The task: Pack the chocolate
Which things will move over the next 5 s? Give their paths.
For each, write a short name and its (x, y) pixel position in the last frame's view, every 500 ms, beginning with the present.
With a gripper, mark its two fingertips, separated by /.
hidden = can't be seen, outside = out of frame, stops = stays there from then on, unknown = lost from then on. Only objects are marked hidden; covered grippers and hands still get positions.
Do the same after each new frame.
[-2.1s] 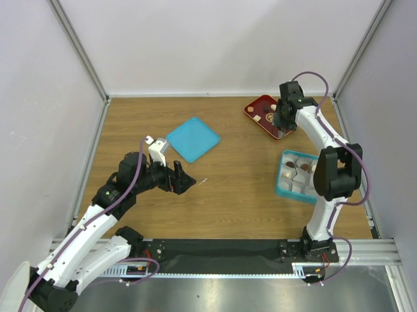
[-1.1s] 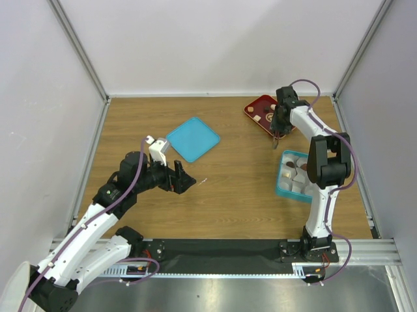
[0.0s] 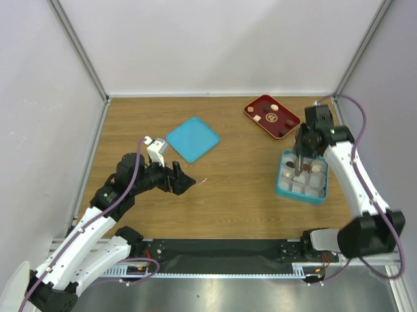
metal tongs: (298, 157) (305, 186) (303, 190) (302, 191) (302, 184) (294, 152) (272, 123) (267, 122) (269, 121) stops
robot's right gripper: (296, 152)/(302, 154) (303, 181)/(309, 183) (300, 185)/(307, 188) (298, 186)/(306, 190) (300, 185)/(308, 189) (287, 145)/(295, 148) (265, 119)/(273, 121) (264, 120)/(272, 121) (266, 119)/(274, 119) stops

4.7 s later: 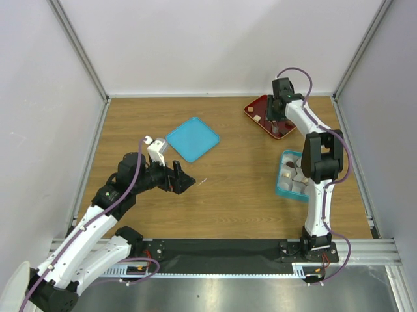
metal tongs: (273, 122) (271, 122) (270, 124) (281, 120) (279, 126) (272, 124) (269, 121) (268, 121) (272, 121) (302, 135) (309, 158)
robot's right gripper: (269, 120)/(277, 120) (268, 120)/(275, 121) (268, 122)/(274, 122) (277, 117)/(282, 118) (277, 126)/(284, 128) (269, 124)/(277, 125) (266, 121)/(274, 122) (266, 119)/(271, 120) (269, 120)/(274, 121) (301, 134)/(306, 136) (317, 168)/(322, 171)

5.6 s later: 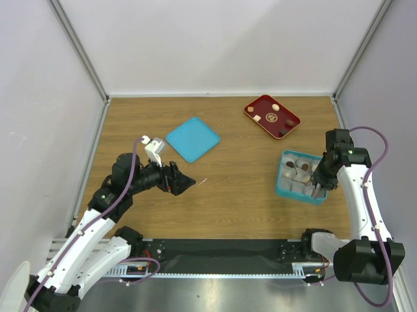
metal tongs: (317, 185) (318, 183) (319, 181) (323, 170) (294, 133) (271, 120) (269, 122) (266, 122) (255, 121) (257, 122) (255, 125)
robot's left gripper: (180, 172)/(195, 180) (180, 172)/(195, 180) (180, 172)/(195, 180) (180, 172)/(195, 180) (179, 172)/(194, 179) (176, 171)/(193, 177) (167, 168)/(186, 170) (165, 168)/(185, 171) (169, 174)/(188, 177) stops
robot's right gripper: (315, 184)/(321, 187) (317, 183)/(323, 186) (317, 181)/(324, 185) (322, 168)/(330, 172) (288, 131)/(296, 133) (267, 119)/(276, 121) (264, 123)/(273, 126) (261, 120)/(270, 124) (253, 120)/(262, 123) (254, 122)/(264, 125) (253, 124)/(262, 127)

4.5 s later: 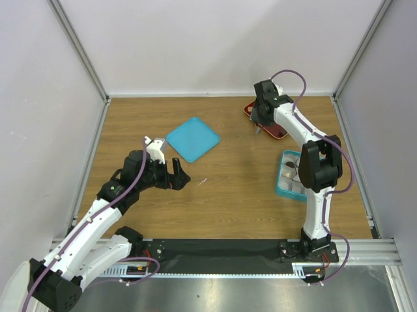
metal tongs: (257, 122) (255, 125) (257, 126) (268, 130) (287, 145) (295, 173) (296, 193) (295, 194) (295, 193) (293, 171) (291, 148)
white square chocolate: hidden hidden hidden hidden hidden hidden (287, 174) (285, 180) (283, 185) stops
robot's right gripper: (255, 121)/(264, 124) (253, 124)/(262, 127) (254, 125)/(260, 127) (266, 119)/(271, 121) (285, 140)/(291, 142) (294, 175)/(301, 178) (291, 189)/(298, 192) (289, 192)/(297, 195) (288, 190)/(298, 193) (289, 154)/(299, 158) (283, 129)/(292, 132)

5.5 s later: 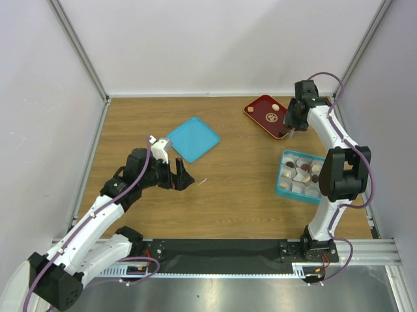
metal tongs: (290, 125) (288, 127) (288, 129) (289, 127) (294, 136) (303, 172) (306, 188) (306, 191) (305, 191) (303, 174) (291, 141)
robot's right gripper: (287, 126)/(296, 129) (286, 128)/(295, 131) (286, 130)/(295, 132) (287, 127)/(294, 130) (289, 130)/(297, 132) (299, 168)/(307, 171) (301, 187)/(310, 191) (301, 191)/(310, 195) (300, 191)/(310, 196) (300, 180)/(311, 184) (277, 128)/(287, 131)

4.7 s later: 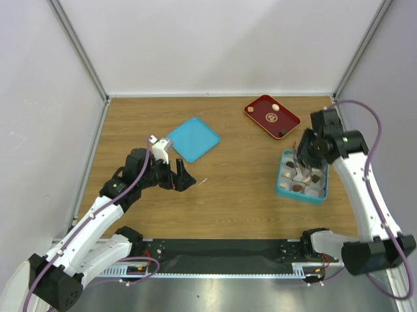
metal tongs: (302, 162) (285, 130) (279, 119) (279, 121) (277, 122) (274, 122) (273, 118) (273, 117) (273, 120) (275, 121) (277, 123)
robot's right gripper: (296, 160)/(307, 164) (274, 120)/(283, 121) (277, 116)/(286, 118) (274, 120)/(283, 120) (274, 119)/(283, 119) (271, 120)/(280, 120) (268, 120)/(277, 120) (269, 114)/(278, 114) (270, 118)/(277, 118) (270, 119)/(276, 119) (275, 123)/(281, 124)

